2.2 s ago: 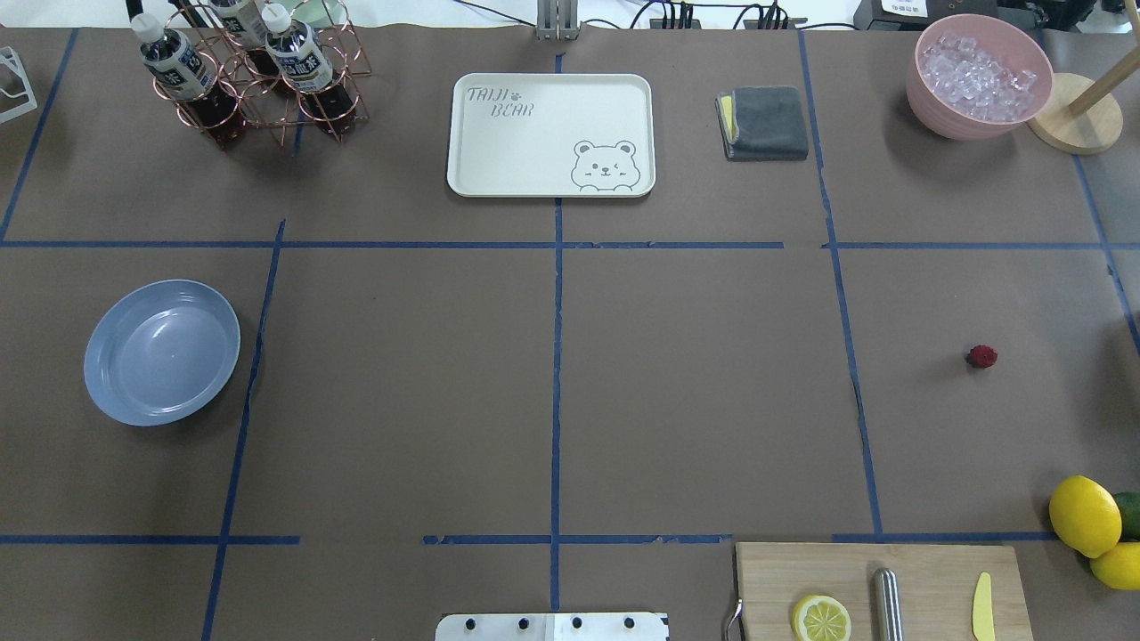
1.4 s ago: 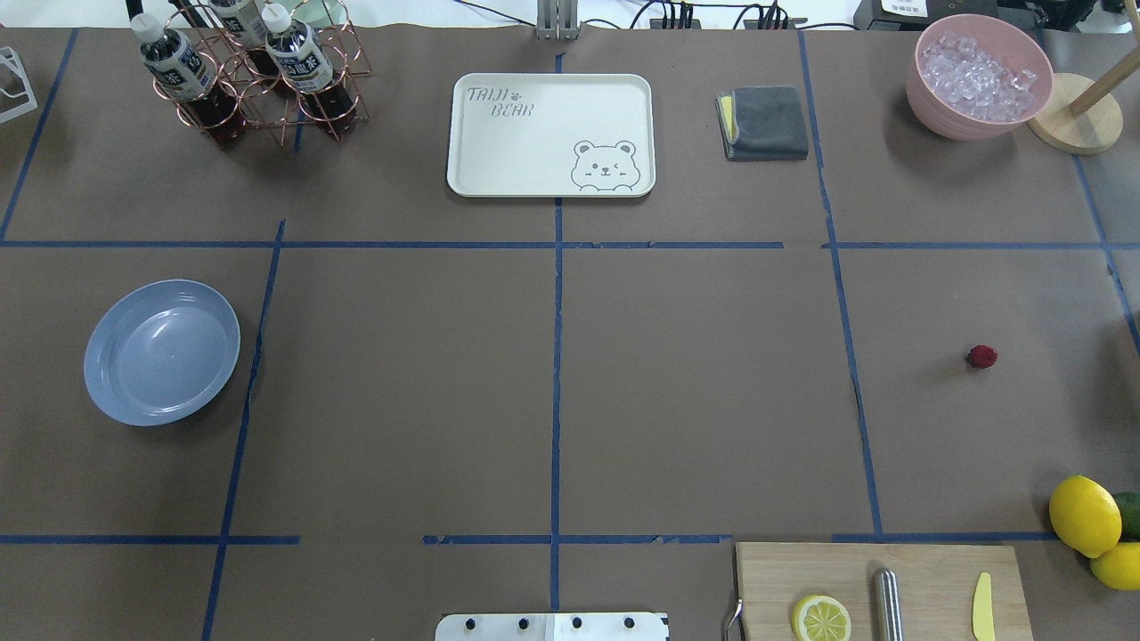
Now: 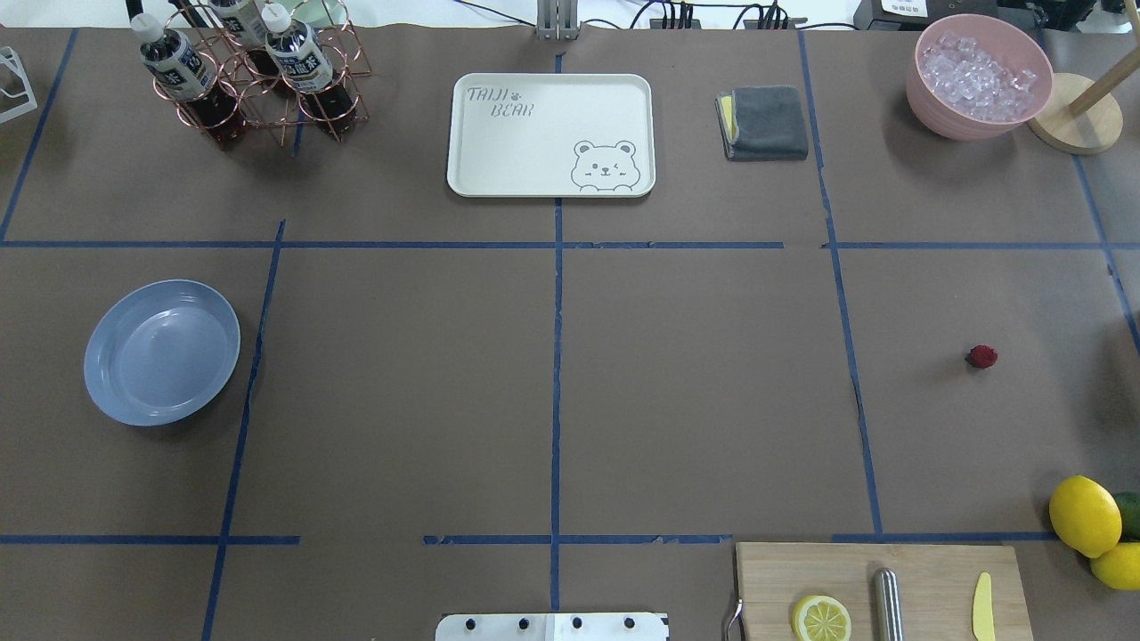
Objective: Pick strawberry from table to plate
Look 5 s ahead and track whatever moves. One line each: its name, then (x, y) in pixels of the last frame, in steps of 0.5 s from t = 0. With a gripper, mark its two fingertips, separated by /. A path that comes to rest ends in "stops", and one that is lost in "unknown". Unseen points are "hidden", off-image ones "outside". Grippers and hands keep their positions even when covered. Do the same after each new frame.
blue plate: (162, 353) (162, 353) (162, 353) (162, 353) (162, 353) (162, 353) (186, 346) (297, 316) (407, 300) (514, 354) (552, 383)
robot's left gripper: outside outside/(6, 274) (1, 313)/(42, 321) (41, 345)/(80, 351) (71, 360)/(99, 364) (79, 363)/(102, 366) (98, 361)/(101, 362) (165, 328)/(167, 328) (344, 297)/(347, 296) (451, 353)/(454, 353) (477, 381)/(480, 381)

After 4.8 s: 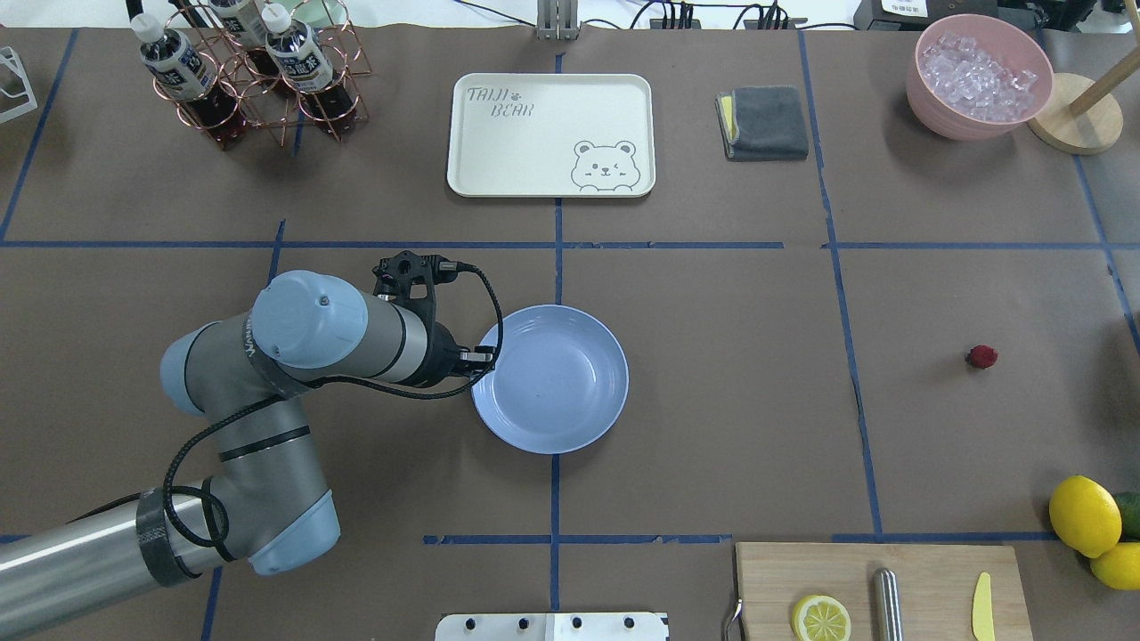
robot's left gripper: (473, 374)/(476, 374) (478, 385)/(481, 385) (463, 382)/(493, 383) (341, 285)/(402, 299) (99, 150)/(173, 160) outside outside outside stops
robot's right gripper: outside outside outside outside outside outside (1123, 226)/outside (987, 293)/(1048, 281) (960, 341)/(1020, 330) (955, 354)/(1011, 342) (956, 354)/(1008, 342)

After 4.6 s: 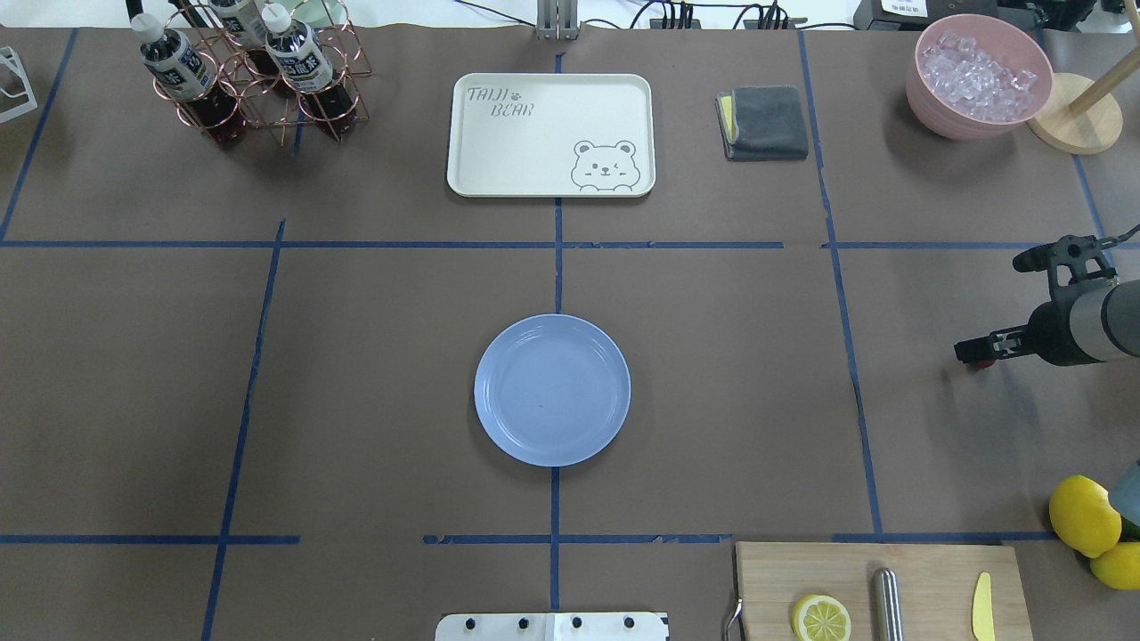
robot's right gripper: (956, 353)/(1010, 342) (955, 354)/(1006, 343) (955, 356)/(996, 347) (961, 356)/(987, 350) (927, 340)/(948, 335) (770, 314)/(794, 314) (597, 343)/(622, 345) (545, 369)/(570, 372) (545, 378)/(569, 380) (541, 386)/(565, 388) (542, 391)/(566, 393)

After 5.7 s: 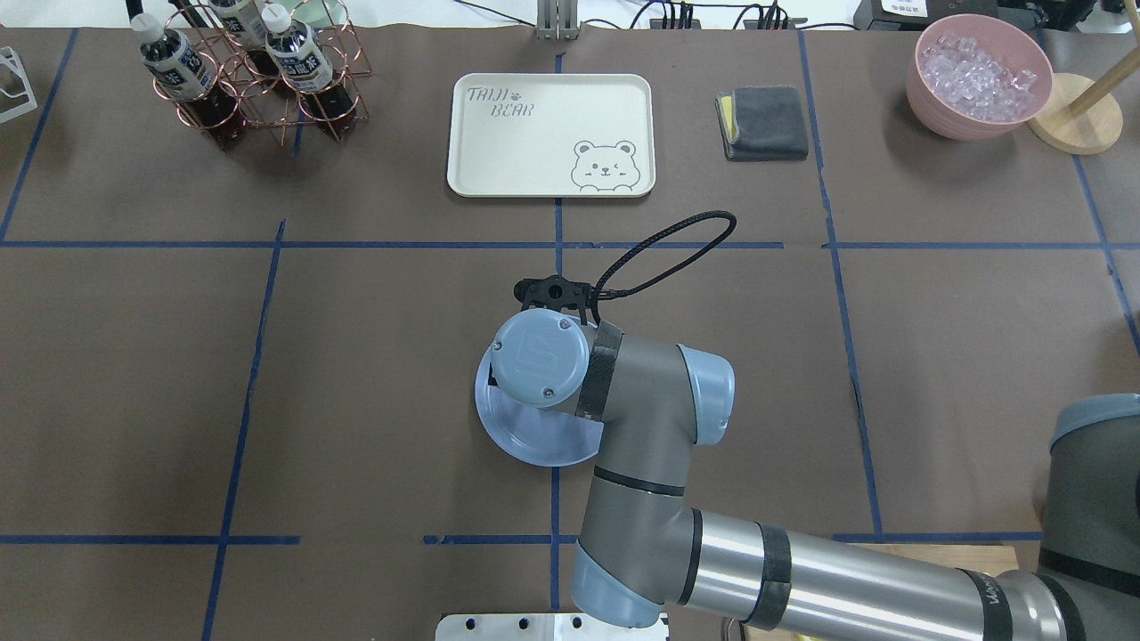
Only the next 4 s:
robot's right gripper: (529, 383)/(577, 387) (571, 302)/(640, 303) (816, 179)/(884, 163) (1102, 207)/outside outside outside stops

